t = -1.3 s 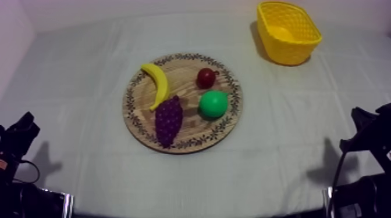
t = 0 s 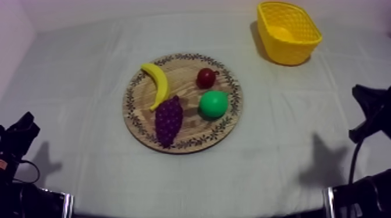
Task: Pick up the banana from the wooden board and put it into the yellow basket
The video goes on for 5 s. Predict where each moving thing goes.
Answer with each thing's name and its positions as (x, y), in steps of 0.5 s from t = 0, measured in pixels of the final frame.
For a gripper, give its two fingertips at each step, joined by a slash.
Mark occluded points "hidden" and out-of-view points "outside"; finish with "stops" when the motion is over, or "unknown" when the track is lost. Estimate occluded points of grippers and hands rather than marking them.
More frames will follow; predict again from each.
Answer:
yellow banana: (159, 85) (159, 85) (159, 85) (159, 85) (159, 85) (159, 85) (159, 85) (159, 85) (159, 85) (162, 83) (169, 61)
robot's right gripper: (355, 88)/(355, 88) (314, 25)/(315, 25) outside (188, 35)/(188, 34) (160, 61)/(191, 48) (149, 76)/(188, 58) (143, 88)/(177, 70) (143, 85)/(174, 70) (147, 85)/(175, 70) (156, 85)/(171, 76) (155, 74)/(167, 66)

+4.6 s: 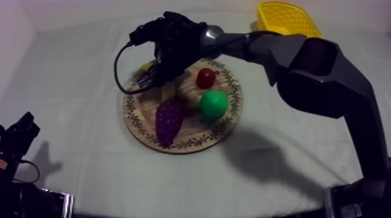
yellow banana: (163, 82) (170, 56) (194, 27) (243, 7) (278, 10) (286, 23) (283, 32) stops
robot's right gripper: (157, 84)/(170, 76) (155, 67)/(168, 59) (185, 26)/(200, 22) (239, 3)/(253, 3) (275, 9)/(288, 11) (283, 22)/(296, 23) (281, 24)/(295, 26) (307, 14)/(313, 16) (354, 32)/(360, 33) (363, 77)/(368, 78) (353, 124)/(354, 124)

